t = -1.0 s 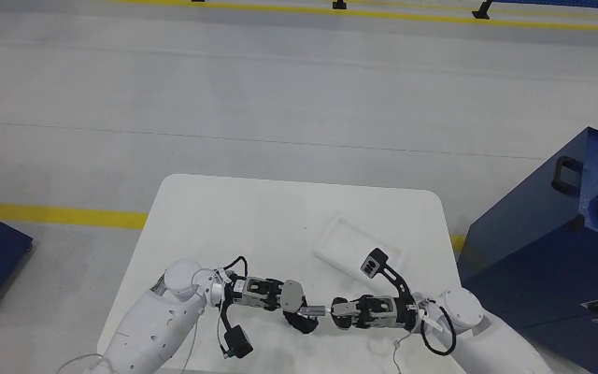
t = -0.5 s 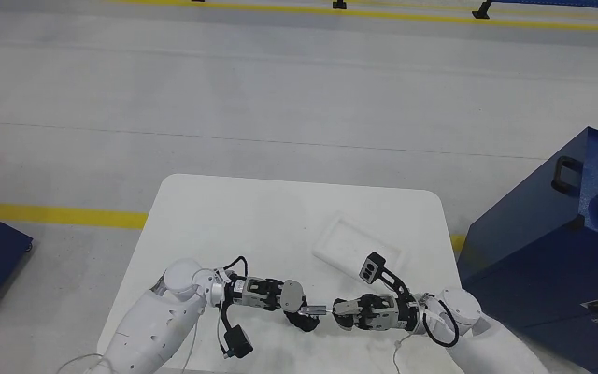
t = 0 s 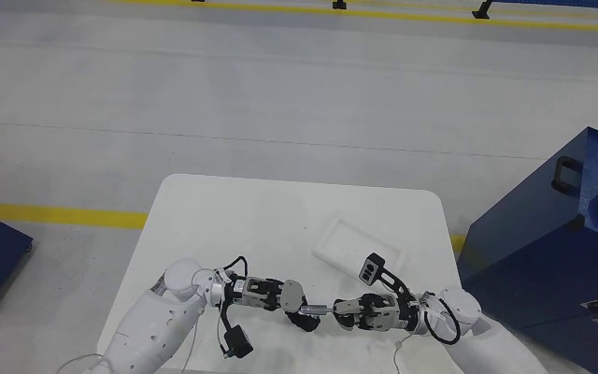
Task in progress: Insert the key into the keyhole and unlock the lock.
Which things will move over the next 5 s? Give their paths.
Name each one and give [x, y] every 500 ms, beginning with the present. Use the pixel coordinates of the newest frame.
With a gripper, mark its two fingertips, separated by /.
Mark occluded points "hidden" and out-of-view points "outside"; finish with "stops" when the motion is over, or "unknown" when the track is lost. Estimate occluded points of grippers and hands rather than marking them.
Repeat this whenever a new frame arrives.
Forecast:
black chain lock with silver cylinder: [305, 315] [304, 317] [304, 316] [305, 316] [305, 316] [305, 319] [308, 325] [312, 331] stops
robot's right gripper: [333, 309]/[333, 309] [331, 315]/[331, 316] [332, 312]/[332, 313] [333, 311]/[333, 312] [333, 312]/[333, 313] [329, 318]/[329, 319] [330, 314]/[330, 315] [342, 284]/[335, 334] [391, 264]/[368, 325] [402, 263]/[375, 323] [402, 263]/[375, 323]

